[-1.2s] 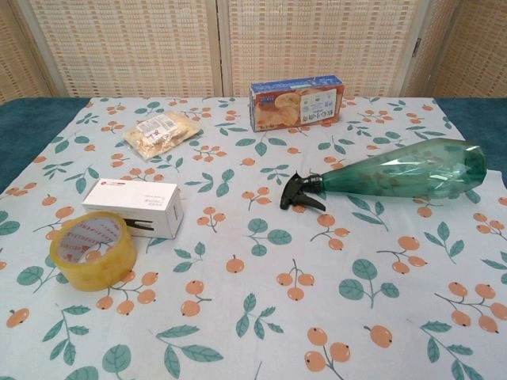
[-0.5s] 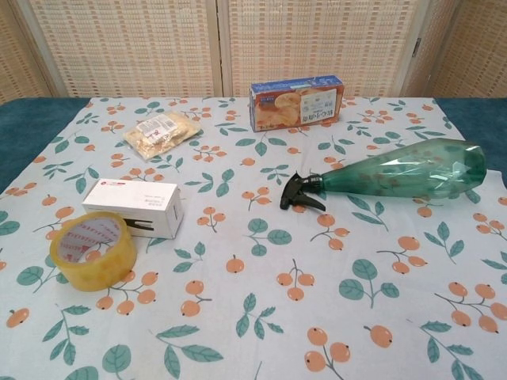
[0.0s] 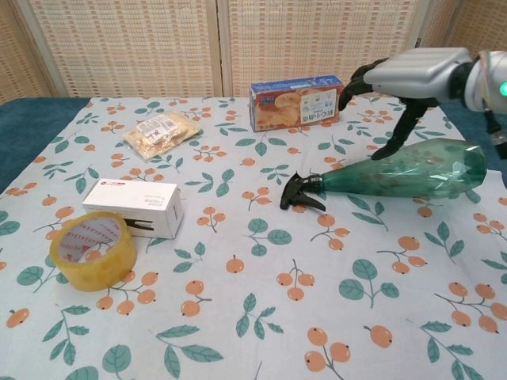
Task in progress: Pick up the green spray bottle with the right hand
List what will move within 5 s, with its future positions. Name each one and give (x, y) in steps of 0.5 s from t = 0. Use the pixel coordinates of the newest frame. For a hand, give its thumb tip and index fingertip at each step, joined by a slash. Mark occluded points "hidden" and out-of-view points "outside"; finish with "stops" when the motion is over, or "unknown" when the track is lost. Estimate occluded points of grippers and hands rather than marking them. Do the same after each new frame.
green spray bottle: (400, 174) (400, 174) (401, 175) (398, 173) (384, 162) (319, 83) (324, 75) (336, 90) (338, 103) (338, 109) (337, 112)
right robot hand: (373, 157)/(341, 108) (351, 184)/(328, 141) (350, 197)/(342, 160) (344, 193)/(347, 162) (331, 172)/(338, 140) (308, 57)/(343, 34) (319, 36)/(359, 11) (327, 46)/(365, 22) (327, 62)/(363, 39) (324, 69)/(359, 47) (322, 74)/(356, 52)

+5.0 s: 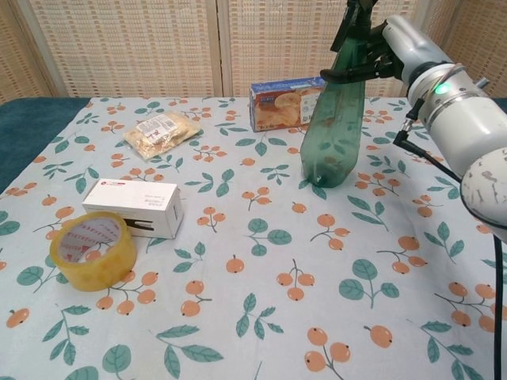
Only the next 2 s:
right robot hand: (322, 74)/(356, 52) (317, 84)/(349, 52) (318, 96)/(346, 48) (330, 100)/(356, 41) (349, 97)/(369, 31)

